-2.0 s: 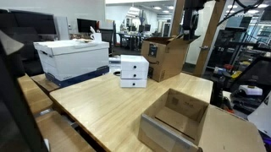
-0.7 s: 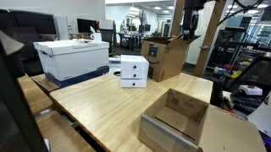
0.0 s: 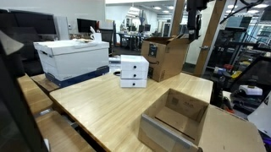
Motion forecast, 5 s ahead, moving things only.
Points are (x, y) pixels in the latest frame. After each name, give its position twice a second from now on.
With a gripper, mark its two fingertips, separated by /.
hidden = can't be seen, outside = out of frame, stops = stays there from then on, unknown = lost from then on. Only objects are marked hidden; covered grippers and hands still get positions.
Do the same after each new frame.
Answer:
gripper: (195, 39)/(191, 41) (194, 41)/(193, 42) (193, 41)/(192, 42) (195, 42)/(196, 43) (191, 43)/(191, 45) (182, 49)/(176, 51) (180, 54)/(167, 56) (177, 58)/(160, 59) (163, 60)/(146, 60) (154, 60)/(141, 60) (152, 61)/(140, 61)

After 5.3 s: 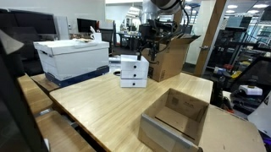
small white drawer cabinet: (134, 71) (134, 71) (134, 71) (134, 71) (134, 71) (132, 71) (130, 71) (128, 71) (127, 71) stops
white drawer with black knob: (135, 64) (135, 64) (135, 64) (135, 64) (135, 64) (132, 64) (130, 63) (128, 63) (127, 63) stops
gripper: (152, 61)/(139, 61) (152, 61)/(139, 61) (152, 65)/(139, 65) (151, 64)/(142, 64) (150, 64)/(146, 64) (148, 64)/(147, 64) (146, 64)/(145, 64) (144, 64)/(143, 64) (141, 66)/(141, 66) (144, 65)/(144, 65) (143, 60)/(143, 60)

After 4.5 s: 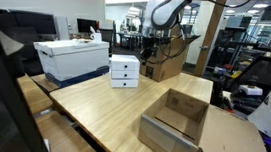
gripper: (144, 65)/(144, 65) (143, 59)/(143, 59) (140, 51)/(140, 51) (136, 61)/(136, 61) (134, 66)/(134, 66) (134, 65)/(134, 65) (136, 64)/(136, 64) (137, 62)/(136, 62) (136, 61)/(135, 61) (132, 49)/(127, 50) (123, 46)/(113, 46)

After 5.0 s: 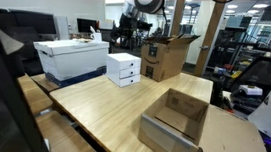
small white drawer cabinet: (124, 70) (124, 70) (124, 70) (129, 72) stops
white drawer with black knob: (125, 62) (125, 62) (125, 62) (131, 64) stops
gripper: (123, 46)/(113, 46) (118, 52)/(109, 52) (120, 56)/(116, 56) (127, 59)/(127, 59) (131, 62)/(131, 62) (130, 63)/(130, 63) (132, 60)/(129, 60) (143, 53)/(135, 53) (153, 57)/(142, 58) (154, 63)/(144, 64) (150, 66)/(140, 67)

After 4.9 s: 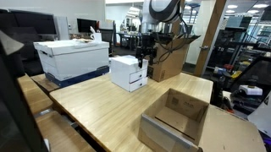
small white drawer cabinet: (129, 73) (129, 73) (129, 73) (129, 73) (129, 73) (130, 73) (133, 73) (138, 75) (140, 76) (142, 75) (144, 74)
white drawer with black knob: (132, 65) (132, 65) (132, 65) (132, 65) (131, 65) (133, 65) (139, 66) (146, 69) (151, 71) (154, 72) (154, 71)
gripper: (151, 65)/(141, 67) (147, 66)/(138, 68) (147, 66)/(137, 68) (144, 67)/(138, 69) (142, 68)/(139, 69) (142, 69)/(141, 69) (149, 70)/(148, 70) (157, 73)/(155, 74) (162, 78)/(159, 78) (165, 77)/(162, 77) (165, 76)/(162, 77)

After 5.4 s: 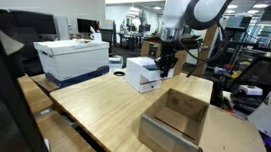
gripper: (165, 77)/(163, 77) (165, 77)/(163, 78) (166, 76)/(161, 77) (167, 75)/(160, 77) (169, 73)/(156, 75) (164, 66)/(150, 67) (162, 63)/(149, 64) (161, 65)/(149, 67) (160, 68)/(148, 71) (158, 69)/(147, 72) (158, 67)/(147, 70)

